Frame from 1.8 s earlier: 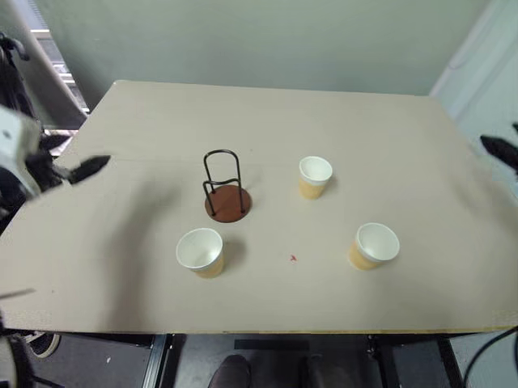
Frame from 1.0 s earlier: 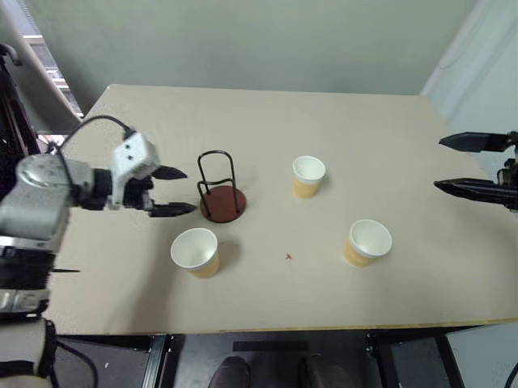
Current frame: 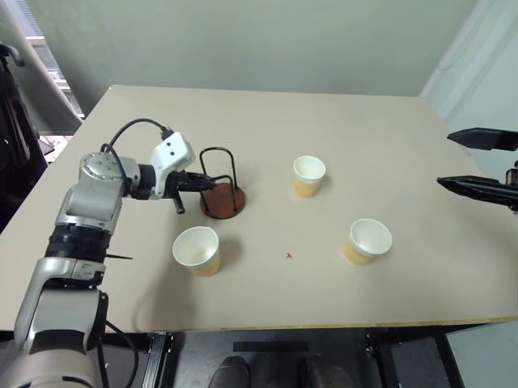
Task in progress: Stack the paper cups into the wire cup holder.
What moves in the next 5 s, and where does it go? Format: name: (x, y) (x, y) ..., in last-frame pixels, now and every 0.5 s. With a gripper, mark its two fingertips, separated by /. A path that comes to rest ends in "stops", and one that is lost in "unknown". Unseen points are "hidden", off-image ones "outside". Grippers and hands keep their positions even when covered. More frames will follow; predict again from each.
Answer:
black wire cup holder with wooden base: (221, 189) (268, 196) (284, 235) (296, 257) (299, 255) (297, 255) (295, 254) stops
tan paper cup: (367, 242) (370, 242) (372, 243) (373, 243) (372, 243) (371, 242) (368, 242) (367, 242) (349, 230) (317, 209) (304, 229)
left gripper: (215, 180)/(216, 185) (254, 183)/(255, 190) (276, 223)/(274, 229) (291, 245)/(284, 254) (290, 223)/(279, 247) (259, 193)/(249, 228) (219, 205)/(216, 245) (204, 211)/(205, 253) (196, 206)/(200, 246) stops
right gripper: (447, 137)/(437, 179) (446, 133)/(435, 176) (447, 139)/(435, 182) (447, 141)/(434, 184) (434, 154)/(423, 198) (396, 193)/(395, 238) (371, 225)/(378, 269) (367, 242)/(369, 264) (354, 235)/(351, 244) (332, 213)/(329, 226) (317, 225)/(322, 238)

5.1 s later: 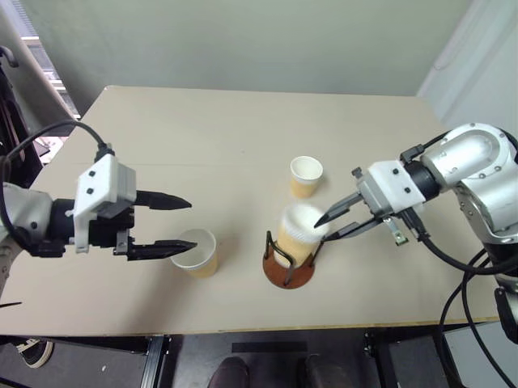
tan paper cup: (301, 234) (292, 247) (295, 249) (295, 249) (295, 249) (292, 248) (287, 249) (289, 249) (290, 249) stops
tan paper cup: (306, 176) (301, 176) (304, 176) (304, 178) (317, 162) (308, 196) (294, 223) (288, 235) (290, 242) stops
tan paper cup: (195, 253) (191, 254) (192, 254) (193, 254) (193, 254) (190, 254) (189, 254) (189, 254) (189, 254) (188, 253) (208, 232)
left gripper: (193, 205)/(197, 244) (193, 203)/(198, 242) (186, 208)/(194, 246) (183, 205)/(193, 243) (182, 200)/(193, 238) (187, 203)/(196, 240) (189, 206)/(197, 243) (189, 217)/(194, 254) (189, 242)/(188, 277) (191, 252)/(193, 272) (208, 233)/(214, 243)
right gripper: (314, 227)/(321, 241) (314, 137)/(316, 175) (306, 166)/(310, 198) (303, 182)/(303, 194) (327, 165)/(322, 177) (322, 196)/(318, 211) (308, 219)/(316, 238) (325, 190)/(350, 231) (392, 124)/(427, 186) (407, 120)/(434, 180) (408, 126)/(427, 182)

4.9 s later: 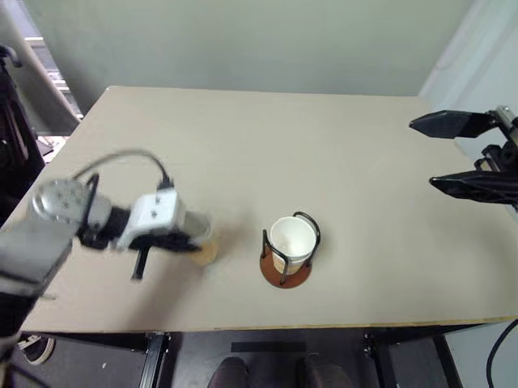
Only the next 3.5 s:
black wire cup holder with wooden base: (288, 255) (291, 255) (296, 256) (299, 256) (299, 256) (298, 256) (294, 256) (293, 255)
tan paper cup: (292, 248) (295, 249) (300, 250) (305, 251) (305, 250) (302, 250) (298, 249) (296, 248)
tan paper cup: (293, 242) (296, 243) (301, 244) (306, 246) (306, 245) (303, 245) (299, 244) (297, 243)
tan paper cup: (195, 238) (260, 206) (301, 193) (303, 209) (303, 227) (304, 238) (299, 236) (297, 235)
left gripper: (196, 239)/(202, 248) (257, 209)/(264, 221) (296, 197)/(303, 212) (298, 213)/(303, 229) (304, 223)/(296, 245) (260, 203)/(248, 238) (161, 184)/(167, 221) (133, 199)/(142, 235)
right gripper: (409, 124)/(429, 180) (404, 132)/(420, 188) (414, 146)/(423, 201) (437, 163)/(438, 213) (443, 162)/(442, 214) (444, 164)/(441, 209) (447, 167)/(445, 203) (444, 169)/(446, 205)

